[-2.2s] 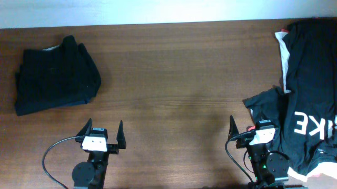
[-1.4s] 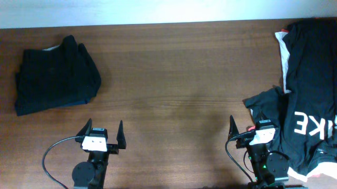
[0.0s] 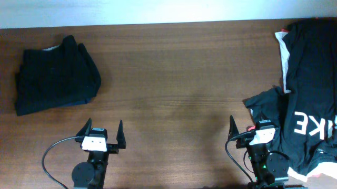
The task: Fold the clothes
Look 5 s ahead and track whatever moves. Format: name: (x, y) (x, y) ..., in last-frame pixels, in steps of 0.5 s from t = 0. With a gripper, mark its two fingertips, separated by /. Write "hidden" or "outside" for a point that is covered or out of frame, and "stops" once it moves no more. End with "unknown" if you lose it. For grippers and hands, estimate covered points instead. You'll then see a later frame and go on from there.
dark Nike T-shirt: (309, 100) (309, 100) (309, 100) (309, 100) (309, 100) (309, 100) (309, 99) (291, 93) (266, 88) (237, 89) (231, 92)
robot's left gripper: (91, 119)/(120, 121) (92, 120)/(120, 122) (96, 121)/(123, 124) (96, 111)/(123, 114) (96, 112)/(124, 114) (96, 112)/(124, 114) (96, 112)/(124, 114) (97, 112)/(124, 114) (97, 112)/(124, 114) (97, 112)/(124, 114) (118, 114)/(140, 118)
robot's right gripper: (231, 116)/(259, 112) (231, 117)/(258, 112) (232, 116)/(259, 113) (230, 97)/(256, 96) (239, 100)/(264, 105) (248, 100)/(257, 102) (256, 97)/(256, 97) (256, 75)/(256, 75) (169, 90)/(170, 90) (131, 90)/(151, 72) (216, 88)/(243, 87)

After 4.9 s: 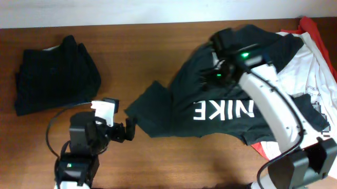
dark Nike T-shirt: (232, 92) (231, 92) (219, 86) (208, 80) (205, 79) (205, 79) (205, 79) (203, 78) (189, 76) (176, 75) (176, 75)
stack of folded dark clothes: (56, 77) (56, 77) (56, 77) (56, 77) (56, 77) (42, 76) stops
robot's left gripper: (110, 111)/(135, 116) (148, 137)/(167, 134) (162, 124)/(162, 124) (99, 62)/(118, 57) (98, 76)/(118, 72) (73, 91)/(94, 82) (141, 106)/(161, 104) (171, 117)/(175, 117) (129, 101)/(129, 101) (111, 115)/(131, 103) (144, 113)/(162, 106)
robot's right gripper: (204, 85)/(231, 82) (232, 88)/(260, 91) (232, 89)/(260, 91) (232, 89)/(260, 91) (232, 89)/(261, 92) (233, 90)/(261, 92) (249, 89)/(278, 96) stops

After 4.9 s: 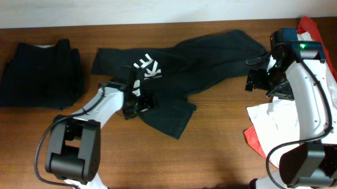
dark Nike T-shirt: (176, 75) (176, 75) (165, 83) (158, 91) (157, 92) (157, 92) (157, 92) (158, 89) (157, 77) (156, 62) (163, 47)
robot's left gripper: (139, 114)/(158, 106) (150, 112)/(161, 109) (125, 125)/(125, 125) (98, 130)/(98, 130) (99, 128)/(99, 128) (99, 128)/(99, 128) (99, 128)/(99, 128) (99, 126)/(99, 126) (87, 86)/(87, 86) (46, 52)/(46, 52) (58, 32)/(58, 32)
robot's right gripper: (249, 90)/(278, 97) (249, 90)/(278, 97) (248, 90)/(277, 97) (236, 97)/(255, 104) (233, 93)/(244, 99) (234, 95)/(239, 98) (239, 93)/(243, 96) (241, 98)/(241, 98) (276, 62)/(276, 62) (333, 47)/(333, 47) (296, 31)/(296, 31)

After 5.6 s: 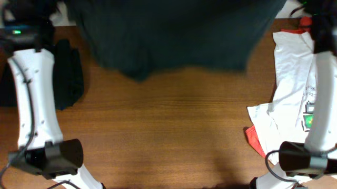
dark Nike T-shirt: (171, 30) (164, 38) (181, 67) (181, 84) (175, 96) (177, 82) (177, 81) (177, 81) (177, 82) (175, 86) (174, 89)
robot's left gripper: outside (83, 39)/(83, 39) (108, 108)/(108, 108) (107, 137)/(107, 137) (91, 133)/(91, 133) (99, 93)/(99, 93) (105, 86)/(106, 85) (102, 92)/(116, 84) (97, 113)/(113, 106) (81, 119)/(99, 111) (71, 123)/(91, 113)
robot's right gripper: outside (297, 39)/(297, 39) (269, 99)/(270, 99) (269, 126)/(269, 126) (274, 129)/(274, 129) (269, 88)/(269, 88) (265, 79)/(265, 79) (255, 87)/(269, 95) (257, 107)/(257, 108) (262, 112)/(262, 112) (262, 120)/(262, 121)

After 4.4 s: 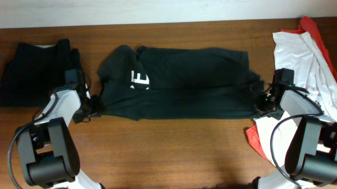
robot's left gripper: (85, 117)/(101, 110) (74, 124)/(93, 114) (89, 107)/(110, 100) (128, 114)/(145, 117) (129, 119)/(137, 121) (130, 121)/(139, 124) (133, 121)/(138, 122) (136, 121)/(136, 121) (136, 90)/(144, 92) (109, 95)/(121, 96) (94, 95)/(103, 93)
robot's right gripper: (262, 111)/(262, 111) (261, 117)/(261, 117) (258, 114)/(267, 119) (258, 105)/(269, 111) stops

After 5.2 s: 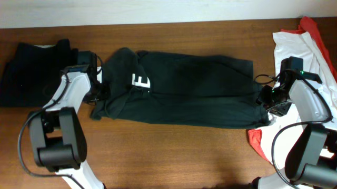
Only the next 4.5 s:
dark Nike T-shirt: (178, 90) (173, 93) (170, 94) stops
robot's left gripper: (98, 98)/(106, 97) (91, 108)/(91, 108) (83, 117)/(95, 113) (76, 106)/(92, 100) (84, 96)/(101, 91) (103, 54)/(122, 54) (110, 53)/(126, 53) (116, 64)/(116, 64) (115, 71)/(115, 71) (115, 73)/(115, 73)
robot's right gripper: (257, 104)/(269, 111) (257, 105)/(270, 112) (244, 88)/(254, 92) (235, 104)/(243, 106) (244, 123)/(253, 126) (248, 96)/(261, 101) (247, 98)/(260, 102) (248, 85)/(261, 89) (240, 54)/(253, 57) (233, 61)/(236, 62)

